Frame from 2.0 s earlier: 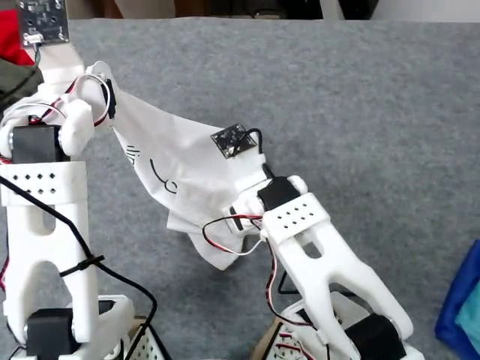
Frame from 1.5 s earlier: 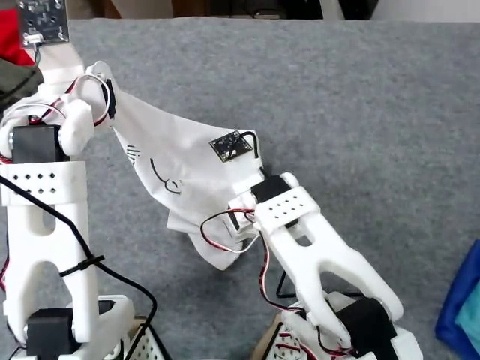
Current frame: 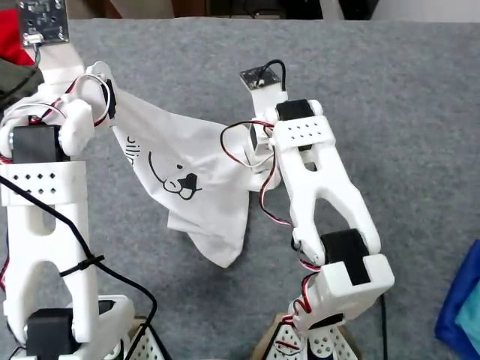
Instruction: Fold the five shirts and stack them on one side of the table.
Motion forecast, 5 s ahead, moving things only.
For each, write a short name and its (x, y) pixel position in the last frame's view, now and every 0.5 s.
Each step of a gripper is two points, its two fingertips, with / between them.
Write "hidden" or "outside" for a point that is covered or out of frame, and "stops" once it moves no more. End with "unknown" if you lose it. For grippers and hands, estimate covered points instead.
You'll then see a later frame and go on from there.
white shirt with cartoon print: (195, 171) (195, 171) (195, 171) (195, 171) (195, 171) (195, 171) (197, 172) (199, 170) (196, 156) (202, 154) (239, 202)
left gripper: (91, 77)/(97, 77) (91, 77)/(97, 77) (91, 77)/(97, 77) (91, 77)/(97, 77) (91, 77)/(97, 77) (91, 77)/(97, 77) (92, 79)/(98, 79) (92, 80)/(98, 80) (57, 68)/(65, 67) (23, 86)/(33, 84) (3, 201)/(11, 199)
right gripper: (262, 166)/(279, 161) (263, 172)/(281, 167) (264, 178)/(283, 173) (267, 180)/(281, 176) (269, 183)/(280, 179) (270, 185)/(279, 182) (274, 183)/(281, 181) (279, 158)/(287, 156) (319, 101)/(329, 99) (375, 62)/(386, 60) (474, 100)/(478, 98)

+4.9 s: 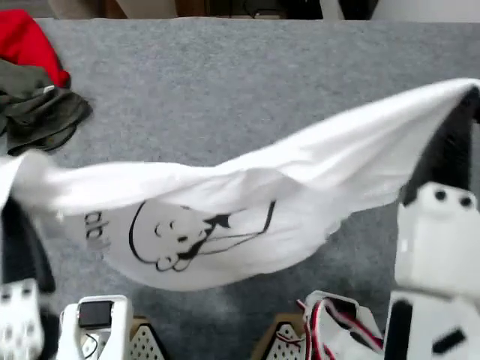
white shirt with cartoon print: (236, 196) (251, 223) (172, 248) (169, 248) stops
left gripper: (1, 198)/(10, 196) (7, 213)/(17, 211) (45, 156)/(55, 154) (60, 151)/(68, 150) (60, 156)/(68, 155) (52, 160)/(59, 159) stops
right gripper: (473, 89)/(478, 88) (478, 142)/(478, 141) (414, 102)/(420, 99) (281, 118)/(297, 112) (214, 188)/(230, 177) (173, 208)/(189, 196) (182, 216)/(197, 205) (191, 224)/(205, 214) (190, 213)/(205, 205) (195, 225)/(209, 215) (194, 224)/(207, 216)

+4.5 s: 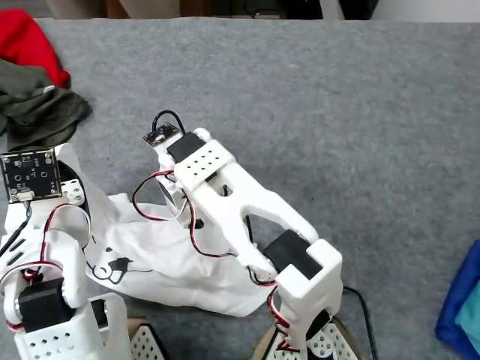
white shirt with cartoon print: (166, 248) (166, 248) (166, 248) (165, 246) (164, 243) (164, 243) (164, 243) (164, 243) (162, 242) (162, 229) (184, 211)
left gripper: (52, 160)/(59, 159) (52, 160)/(59, 159) (52, 160)/(59, 159) (51, 159)/(58, 158) (49, 157)/(56, 156) (49, 157)/(56, 156) (49, 157)/(56, 156) (46, 158)/(54, 156) (35, 159)/(43, 158) (23, 152)/(31, 149) (7, 160)/(17, 155)
right gripper: (195, 225)/(209, 215) (194, 224)/(207, 216) (193, 223)/(204, 216) (194, 216)/(204, 210) (195, 206)/(205, 201) (191, 212)/(202, 206) (191, 212)/(200, 207) (191, 212)/(199, 207) (192, 209)/(201, 204) (218, 171)/(227, 167) (308, 124)/(320, 123)

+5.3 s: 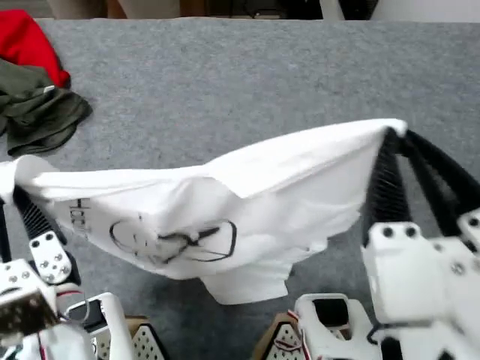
white shirt with cartoon print: (214, 211) (234, 206) (233, 208) (220, 216) (206, 223) (205, 226) stops
left gripper: (5, 191)/(17, 185) (28, 170)/(40, 165) (51, 159)/(62, 155) (74, 156)/(84, 152) (97, 152)/(107, 149) (99, 154)/(108, 152) (101, 156)/(110, 154) (94, 157)/(103, 155) stops
right gripper: (391, 129)/(405, 133) (423, 118)/(436, 120) (392, 130)/(404, 129) (319, 157)/(331, 153) (246, 184)/(257, 177) (231, 187)/(244, 180) (216, 190)/(230, 182) (223, 205)/(237, 197) (230, 203)/(242, 195) stops

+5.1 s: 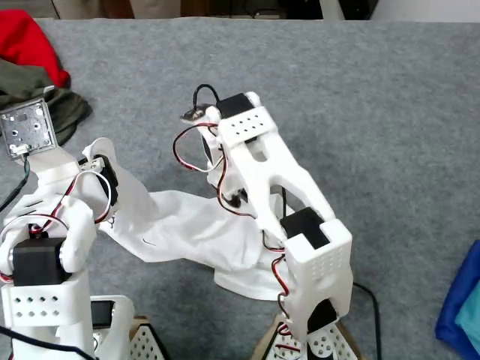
white shirt with cartoon print: (203, 229) (203, 229) (203, 228) (203, 227) (203, 227) (203, 227) (203, 227) (204, 225) (213, 215) (244, 195) (276, 175)
left gripper: (90, 157)/(99, 155) (90, 157)/(99, 155) (90, 157)/(99, 155) (90, 157)/(99, 155) (90, 157)/(99, 155) (90, 157)/(99, 155) (90, 157)/(99, 155) (90, 157)/(99, 155) (89, 159)/(98, 156) (85, 165)/(95, 162) (80, 171)/(92, 168)
right gripper: (233, 203)/(245, 196) (233, 213)/(246, 205) (233, 215)/(245, 208) (232, 215)/(242, 208) (226, 196)/(236, 190) (227, 200)/(239, 192) (226, 202)/(236, 197) (227, 193)/(236, 189) (250, 156)/(260, 152) (318, 105)/(332, 100) (385, 54)/(404, 48)

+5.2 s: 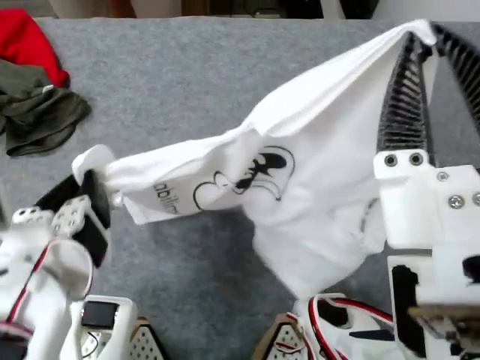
white shirt with cartoon print: (289, 166) (283, 170) (247, 180) (217, 179) (211, 182) (204, 161) (220, 163) (225, 185) (216, 201) (213, 204) (212, 204)
left gripper: (79, 174)/(91, 170) (63, 176)/(76, 172) (56, 174)/(70, 169) (73, 135)/(84, 132) (82, 118)/(94, 119) (43, 115)/(59, 115) (55, 132)/(72, 131) (90, 171)/(107, 171) (87, 181)/(119, 176) (93, 205)/(127, 205) (101, 229)/(135, 234)
right gripper: (412, 33)/(433, 27) (460, 4)/(473, 2) (399, 13)/(415, 8) (312, 45)/(324, 40) (277, 62)/(287, 58) (330, 20)/(341, 18) (343, 20)/(356, 19) (313, 70)/(324, 67) (284, 119)/(294, 115) (276, 129)/(286, 127) (275, 131)/(284, 129)

